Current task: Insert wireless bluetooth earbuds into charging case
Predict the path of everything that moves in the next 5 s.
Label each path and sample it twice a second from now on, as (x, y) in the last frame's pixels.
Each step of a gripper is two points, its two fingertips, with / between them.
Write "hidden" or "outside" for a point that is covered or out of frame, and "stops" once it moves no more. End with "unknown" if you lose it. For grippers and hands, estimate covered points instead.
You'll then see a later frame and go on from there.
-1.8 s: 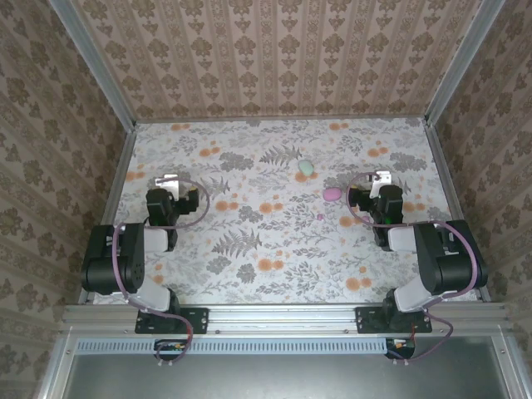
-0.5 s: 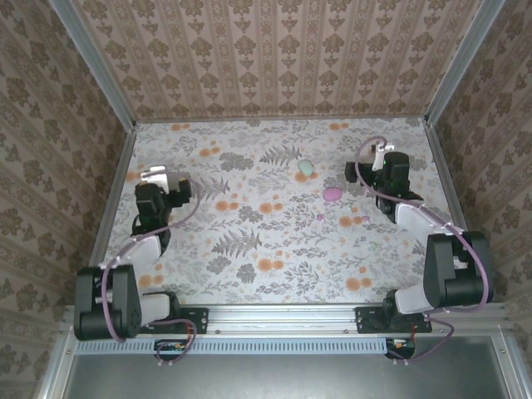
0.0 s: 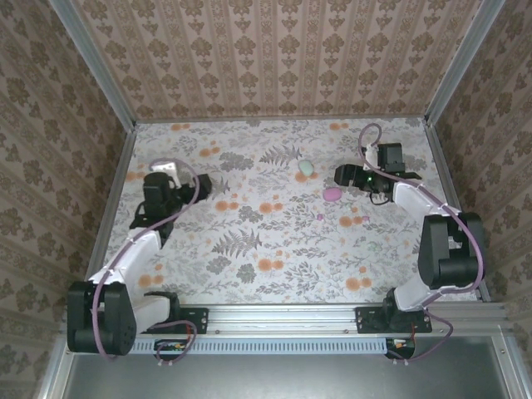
pink charging case: (332, 194) (332, 194) (332, 194) (329, 195) (320, 197) (307, 199) (297, 197) (292, 193) (291, 192) hidden hidden
robot's left gripper: (179, 184)/(204, 177) (219, 189)/(244, 187) (217, 189)/(244, 187) (218, 190)/(244, 189) (217, 190)/(244, 188) (215, 190)/(242, 188) stops
robot's right gripper: (336, 173)/(356, 177) (332, 170)/(350, 176) (329, 176)/(343, 182) (324, 183)/(337, 189) (312, 192)/(325, 198) (295, 199)/(309, 202) (274, 201)/(288, 203) (286, 178)/(302, 179) (279, 182)/(293, 182) (277, 200)/(291, 198) (279, 207)/(293, 197)

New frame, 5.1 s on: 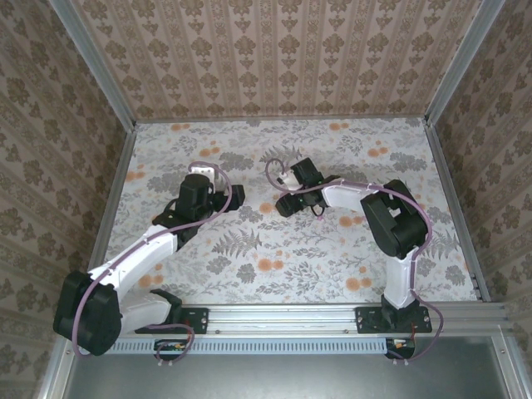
pink charging case: hidden hidden (289, 196) (288, 201) (283, 189) (283, 187) (283, 186) (283, 179) (282, 167) (281, 162) (281, 162)
robot's left gripper: (210, 190)/(238, 188) (209, 190)/(237, 187) (209, 190)/(237, 187) (219, 189)/(246, 187) (249, 181)/(268, 181) (268, 182)/(282, 181) (274, 184)/(282, 182) (281, 181)/(284, 180) (276, 161)/(278, 159) stops
robot's right gripper: (279, 206)/(293, 196) (279, 203)/(291, 194) (282, 205)/(291, 197) (283, 212)/(289, 204) (277, 197)/(283, 188) (276, 195)/(282, 185) (276, 194)/(282, 183) (277, 193)/(285, 180) (293, 188)/(304, 169) (280, 178)/(289, 158) (278, 171)/(285, 156)

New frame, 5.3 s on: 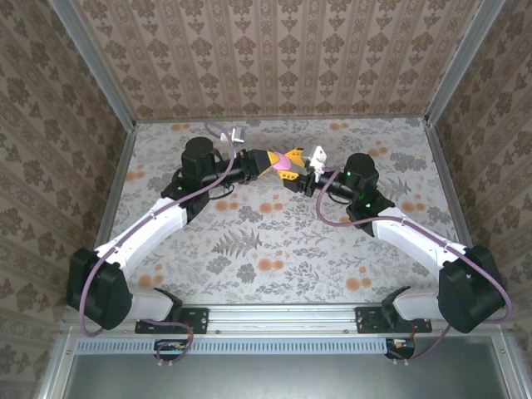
pink charging case: (281, 162) (281, 162) (281, 161) (281, 166) (280, 170) stops
robot's left gripper: (275, 160)/(277, 158) (276, 160)/(278, 158) (275, 160)/(277, 157) (249, 162)/(261, 169) (263, 174)/(268, 192) (268, 169)/(272, 188) (272, 170)/(276, 188) (276, 170)/(279, 184) stops
robot's right gripper: (277, 171)/(284, 157) (277, 172)/(284, 156) (278, 170)/(283, 158) (284, 171)/(287, 161) (285, 177)/(284, 167) (283, 180)/(282, 170) (282, 181)/(282, 171) (281, 182)/(280, 172) stops

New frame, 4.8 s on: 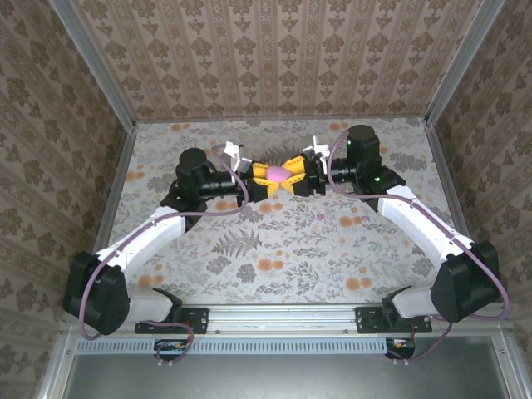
pink charging case: (278, 174) (278, 170) (276, 166) (275, 164) (275, 163) (275, 162) (274, 161) (274, 160) (273, 160) (274, 161) (276, 163)
robot's left gripper: (277, 174)/(279, 183) (276, 170)/(278, 179) (273, 164)/(276, 173) stops
robot's right gripper: (281, 184)/(281, 173) (283, 179)/(285, 162) (289, 151)/(297, 154) (275, 157)/(280, 166) (275, 161)/(278, 166) (276, 161)/(279, 165) (276, 160)/(278, 164) (275, 159)/(277, 163) (275, 159)/(277, 163) (277, 154)/(280, 162) (289, 165)/(297, 161)

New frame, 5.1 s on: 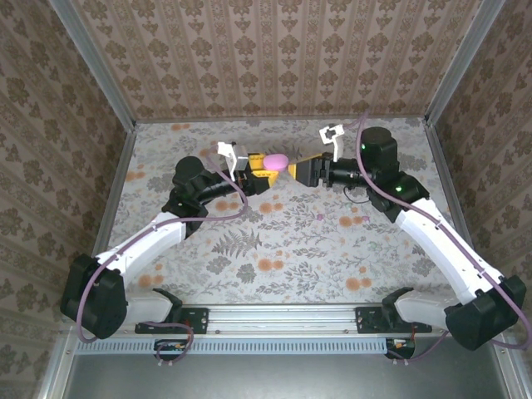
robot's right gripper: (288, 168)/(297, 163) (283, 171)/(293, 165) (284, 169)/(294, 163) (283, 175)/(293, 165) (284, 171)/(294, 164) (286, 158)/(299, 152) (311, 149)/(323, 143) (346, 200)/(356, 205) (362, 209)/(373, 217) (358, 209)/(369, 217) (355, 211)/(365, 219)

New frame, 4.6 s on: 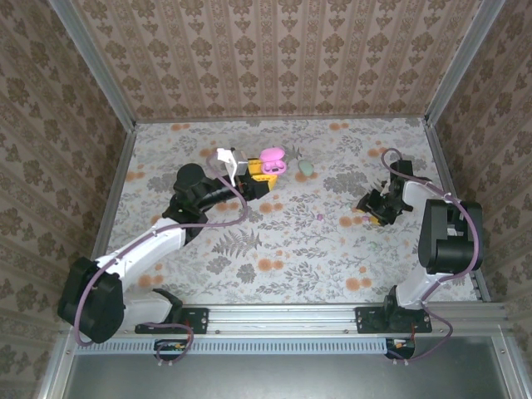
robot's right gripper: (358, 209)/(368, 217) (353, 213)/(363, 220) (355, 214)/(365, 221) (359, 211)/(370, 216) (356, 217)/(366, 223) (349, 217)/(359, 223) (355, 214)/(364, 220) (358, 216)/(366, 221) (359, 215)/(364, 219) stops

